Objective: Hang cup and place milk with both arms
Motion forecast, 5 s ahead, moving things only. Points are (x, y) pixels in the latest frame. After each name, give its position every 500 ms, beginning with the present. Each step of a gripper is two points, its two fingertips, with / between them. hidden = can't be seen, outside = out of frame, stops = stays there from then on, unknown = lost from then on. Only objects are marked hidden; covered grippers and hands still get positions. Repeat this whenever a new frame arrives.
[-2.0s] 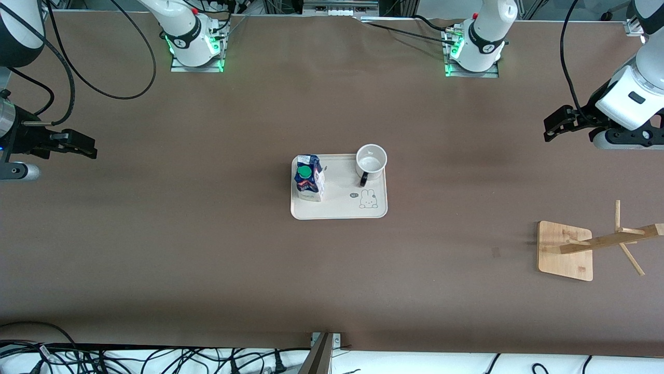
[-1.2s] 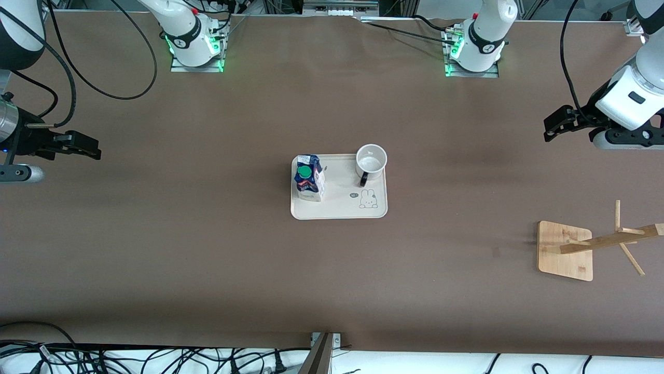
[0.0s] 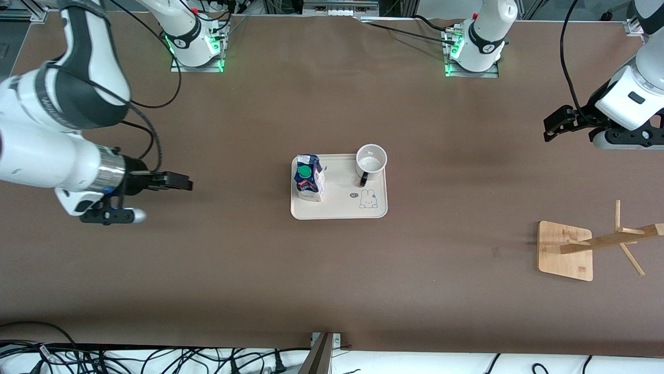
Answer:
robot's left gripper: (547, 138)/(589, 138) (547, 138)/(589, 138) (547, 137)/(589, 138) (547, 137)/(589, 138) (547, 137)/(589, 138) (547, 137)/(589, 138) (547, 137)/(588, 138) (547, 137)/(588, 138) (547, 137)/(588, 138) (546, 136)/(588, 136) (534, 133)/(575, 134)
robot's right gripper: (159, 187)/(190, 187) (227, 181)/(260, 185) (264, 170)/(296, 170) (274, 166)/(306, 166) (278, 165)/(309, 167) (285, 167)/(316, 170) (291, 166)/(321, 169) (291, 168)/(321, 170) (289, 171)/(319, 174) (299, 174)/(314, 175) (303, 174)/(312, 175)

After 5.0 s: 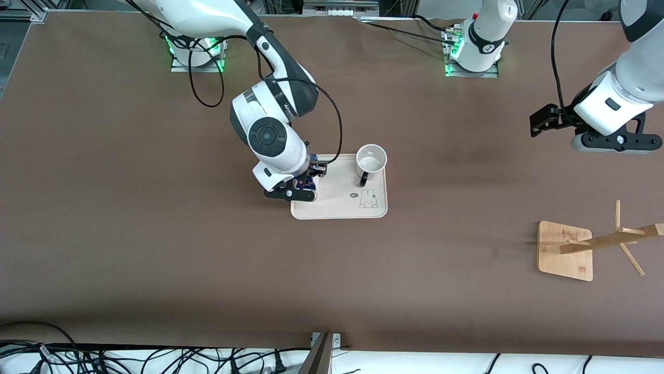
milk carton with green cap: (306, 179) (289, 181) (245, 181) (178, 171) (151, 170) (152, 178) (154, 186) (159, 192) (168, 194) (172, 194) (176, 193)
white smiley mug: (370, 162) (370, 162) (370, 162) (370, 162) (371, 163) (373, 165) (377, 169) (390, 177) (472, 196) (532, 205) (588, 214)
robot's left gripper: (534, 133)/(575, 134) (516, 138)/(556, 142) (453, 154)/(488, 164) (376, 163)/(404, 176) (357, 149)/(381, 159) (359, 153)/(373, 159) (362, 158)/(364, 159) (370, 169)/(372, 169) (459, 184)/(462, 184) (539, 197)/(542, 196) (573, 199)/(576, 199)
robot's right gripper: (304, 174)/(312, 175) (299, 172)/(308, 173) (236, 173)/(245, 174) (161, 165)/(171, 165) (133, 162)/(144, 163) (133, 168)/(144, 169) (140, 182)/(151, 182) (146, 187)/(156, 187) (154, 189)/(164, 190) (158, 187)/(168, 187) (156, 187)/(174, 185)

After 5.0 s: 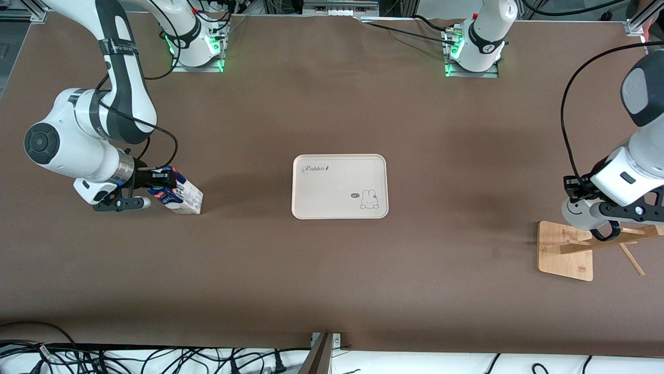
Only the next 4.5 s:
white smiley mug: (587, 214) (595, 215) (605, 214) (609, 223) (609, 238) (608, 242) (607, 236) (606, 231) stops
robot's left gripper: (572, 199)/(575, 199) (580, 200)/(583, 201) (596, 199)/(599, 200) (591, 199)/(607, 201) (573, 194)/(612, 200) (564, 167)/(605, 175) (561, 155)/(604, 164) (555, 142)/(599, 147) (555, 133)/(599, 138) (555, 131)/(599, 135)
robot's right gripper: (157, 187)/(173, 186) (146, 186)/(176, 184) (81, 161)/(117, 156) (67, 162)/(107, 156) (67, 162)/(107, 156) (67, 163)/(108, 157) (59, 167)/(101, 161) (59, 167)/(101, 161) (51, 169)/(95, 164) (36, 157)/(78, 160)

